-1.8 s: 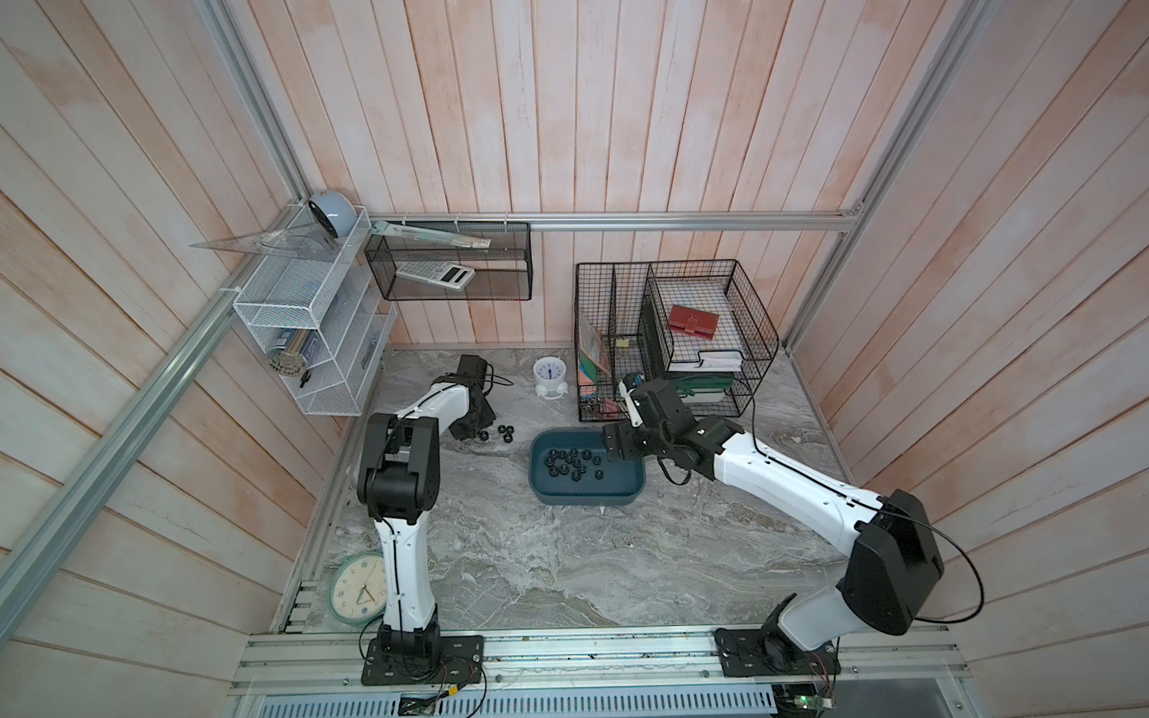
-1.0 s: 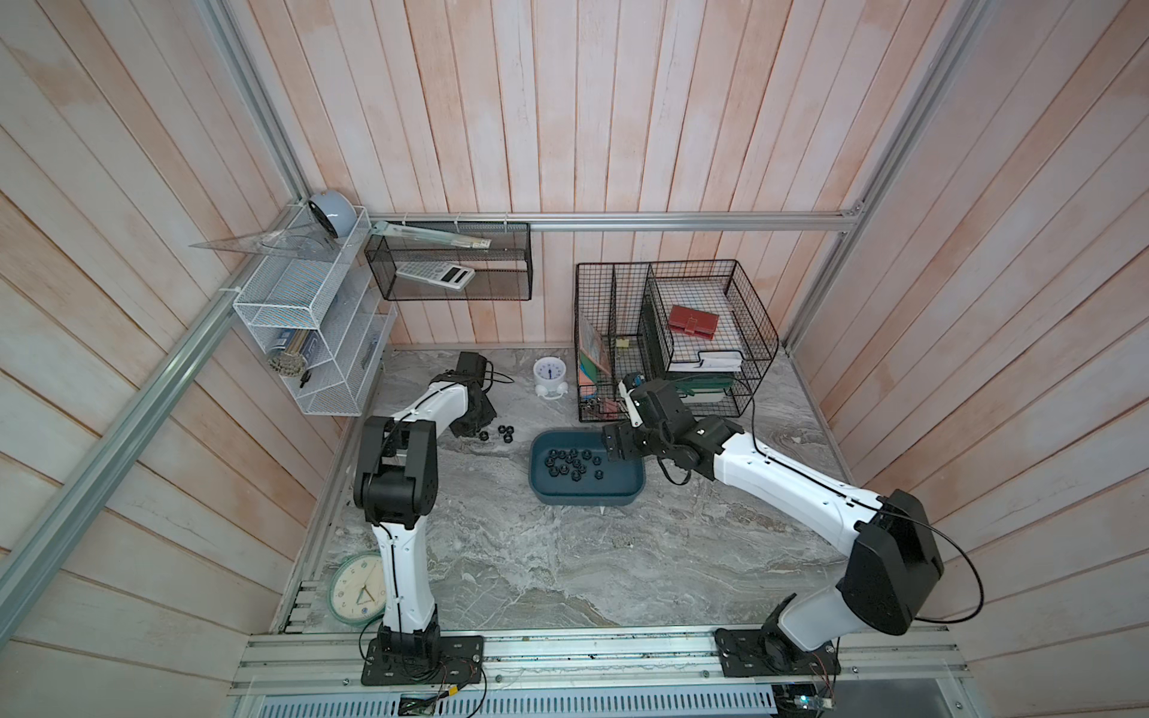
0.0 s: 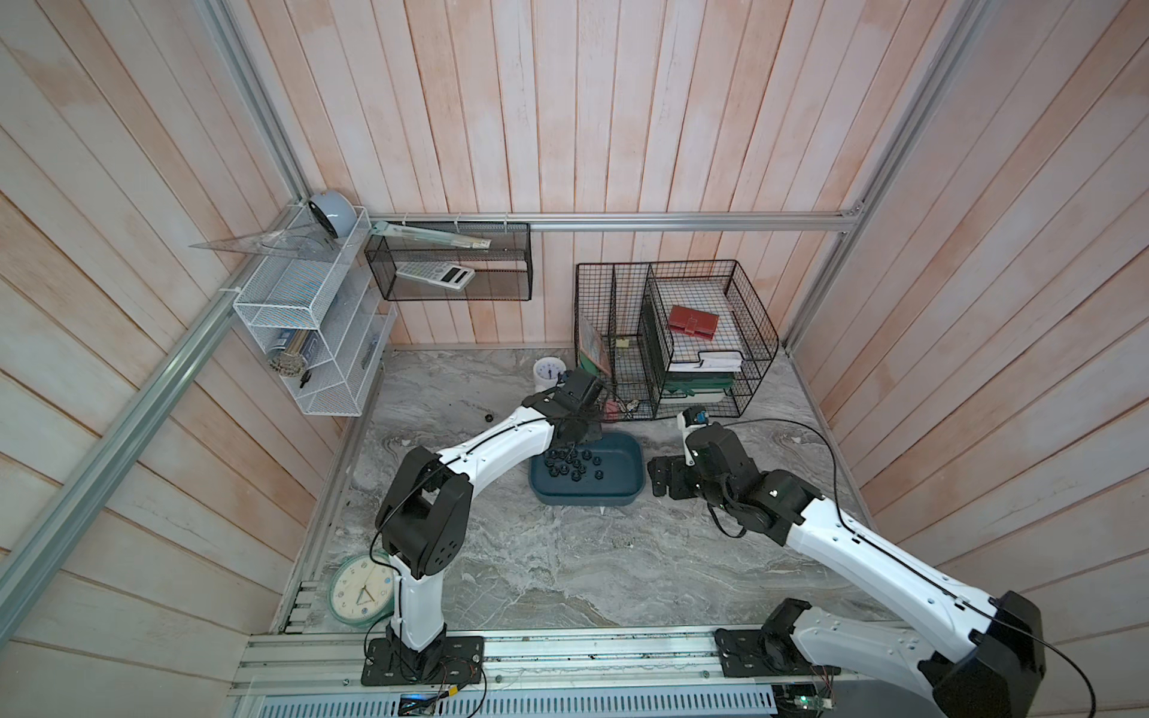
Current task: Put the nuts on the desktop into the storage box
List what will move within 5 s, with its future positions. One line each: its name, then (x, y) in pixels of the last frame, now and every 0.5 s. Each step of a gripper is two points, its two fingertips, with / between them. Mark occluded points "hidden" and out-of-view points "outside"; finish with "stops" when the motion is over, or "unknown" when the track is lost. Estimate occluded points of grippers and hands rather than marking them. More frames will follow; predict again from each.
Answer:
robot's left gripper: (580, 432)/(589, 430) (609, 455)/(618, 454) (604, 459)/(622, 457) (576, 428)/(609, 422) (508, 422)/(548, 410) (471, 420)/(498, 408) (477, 414)/(495, 406) (483, 418)/(495, 413) (485, 418)/(495, 414) (486, 420)/(493, 417) (520, 406)/(528, 403)
robot's right gripper: (649, 466)/(694, 461) (671, 480)/(718, 479) (670, 482)/(717, 481) (649, 470)/(695, 466) (624, 456)/(667, 449) (614, 448)/(657, 439) (613, 444)/(656, 435) (615, 442)/(658, 433) (615, 441)/(658, 433) (617, 441)/(659, 434) (630, 453)/(673, 448)

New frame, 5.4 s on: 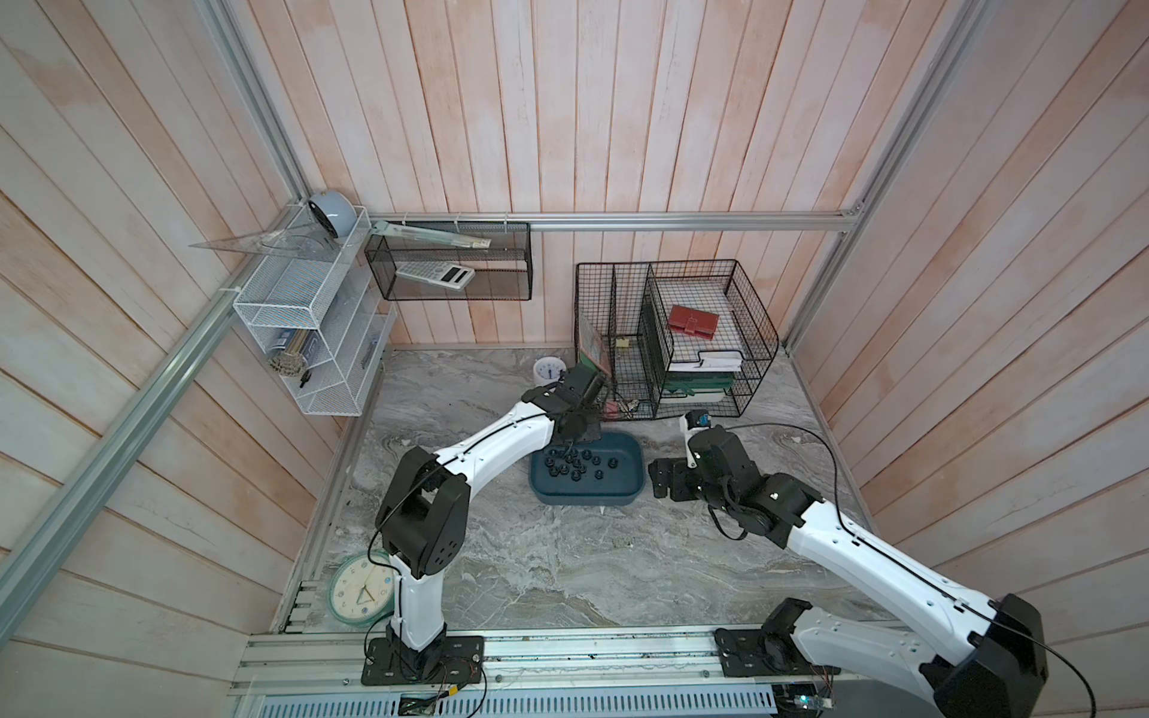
robot's left gripper: (578, 432)/(586, 431) (593, 460)/(601, 459) (597, 460)/(605, 459) (591, 457)/(609, 455) (591, 452)/(600, 451) (589, 461)/(598, 461) (589, 465)/(600, 464) (549, 426)/(583, 419) (488, 428)/(528, 415) (466, 435)/(491, 424) (471, 440)/(489, 431)
robot's right gripper: (649, 468)/(694, 465) (666, 477)/(712, 477) (665, 480)/(711, 480) (656, 476)/(702, 474) (648, 470)/(693, 467) (648, 470)/(692, 467) (648, 470)/(692, 467) (637, 466)/(680, 461) (604, 459)/(643, 446) (594, 456)/(633, 441) (596, 452)/(635, 437)

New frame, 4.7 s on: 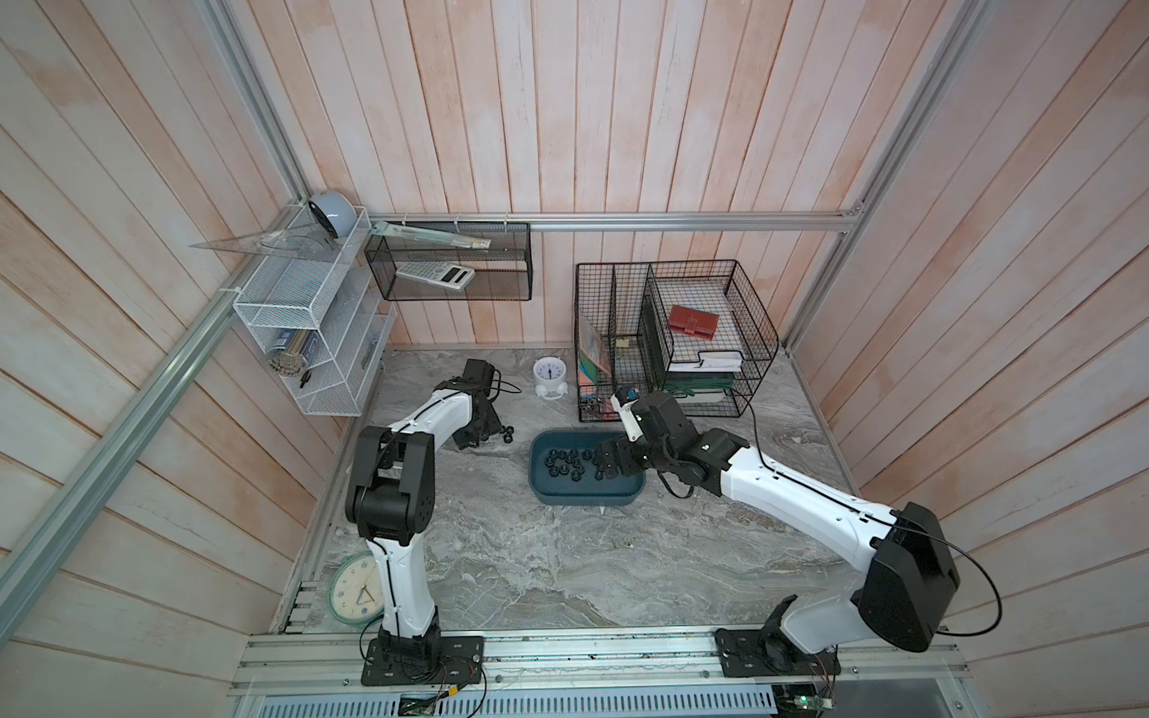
robot's left gripper: (468, 439)/(489, 430) (474, 439)/(491, 431) (479, 437)/(488, 433) (491, 423)/(500, 419) (565, 432)/(575, 430) (596, 447)/(606, 446) (600, 451)/(612, 449) (592, 445)/(615, 442) (537, 415)/(579, 404) (497, 418)/(537, 404) (486, 429)/(521, 416)
robot's right gripper: (595, 454)/(635, 438) (596, 452)/(636, 437) (597, 452)/(637, 437) (607, 452)/(648, 440) (630, 456)/(673, 448) (643, 460)/(688, 453) (647, 464)/(692, 457) (647, 463)/(692, 456) (637, 462)/(681, 455) (628, 456)/(670, 447) (626, 453)/(669, 444)

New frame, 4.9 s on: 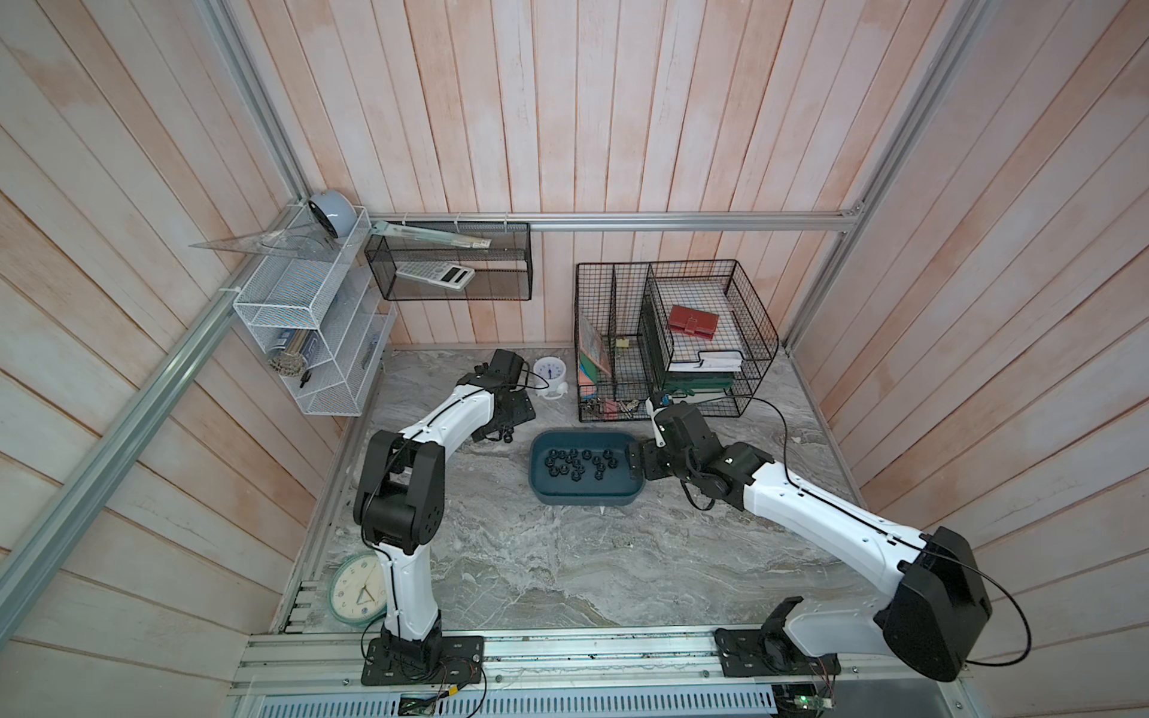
robot's left gripper: (485, 429)/(523, 414) (493, 428)/(515, 419) (486, 430)/(507, 421) (489, 432)/(506, 424) (494, 432)/(505, 426) (499, 432)/(507, 429) (500, 427)/(507, 424) (519, 429)/(528, 426) (585, 442)/(593, 441) (591, 458)/(600, 456) (590, 464)/(598, 463)
robot's right gripper: (626, 453)/(668, 444) (625, 451)/(668, 442) (626, 451)/(669, 442) (626, 451)/(669, 442) (626, 451)/(669, 442) (627, 448)/(670, 441) (632, 455)/(675, 448) (636, 460)/(680, 453) (646, 467)/(691, 462) stops

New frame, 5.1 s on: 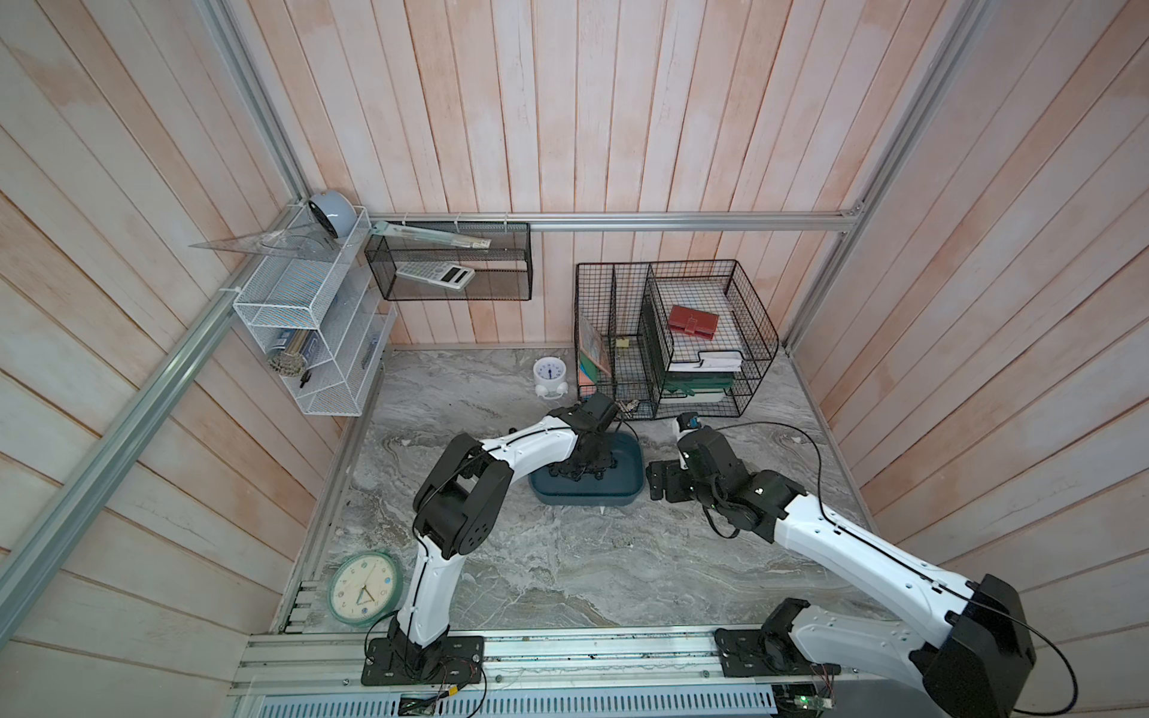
robot's left gripper: (587, 466)/(599, 465) (577, 463)/(598, 460) (575, 449)/(589, 447) (527, 428)/(568, 417) (480, 423)/(516, 411) (496, 432)/(517, 427) (505, 432)/(518, 429) (508, 431)/(515, 429) (538, 419)/(546, 418) (582, 446)/(591, 445) (580, 458)/(588, 457)
robot's right gripper: (647, 471)/(691, 466) (645, 473)/(689, 467) (640, 469)/(684, 463) (634, 466)/(677, 459) (625, 458)/(668, 450) (626, 457)/(669, 449) (628, 456)/(670, 449) (628, 456)/(671, 449) (634, 463)/(677, 456) stops

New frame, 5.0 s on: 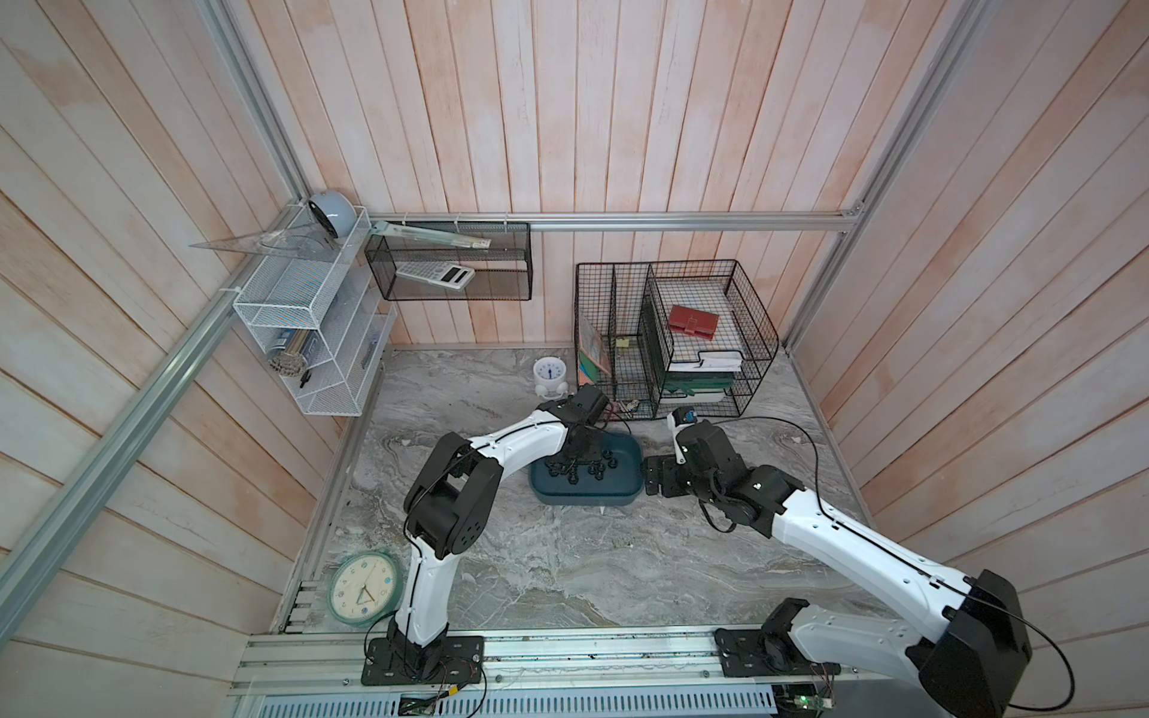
black hex nut: hidden hidden hidden (508, 442) (508, 442) hidden hidden hidden hidden hidden (618, 479)
robot's left gripper: (580, 457)/(588, 457) (577, 459)/(596, 458) (547, 438)/(585, 433) (496, 427)/(537, 415) (493, 440)/(519, 430) (498, 445)/(515, 438) (504, 441)/(511, 438) (529, 426)/(538, 423) (600, 456)/(609, 456) (615, 475)/(626, 475) (600, 462)/(633, 463)
robot's right gripper: (641, 467)/(685, 461) (641, 467)/(685, 461) (634, 467)/(677, 461) (614, 465)/(655, 454) (606, 465)/(646, 451) (607, 465)/(647, 451) (607, 464)/(647, 450) (620, 466)/(662, 455) (649, 478)/(694, 472) (663, 486)/(709, 483) (663, 485)/(709, 482)

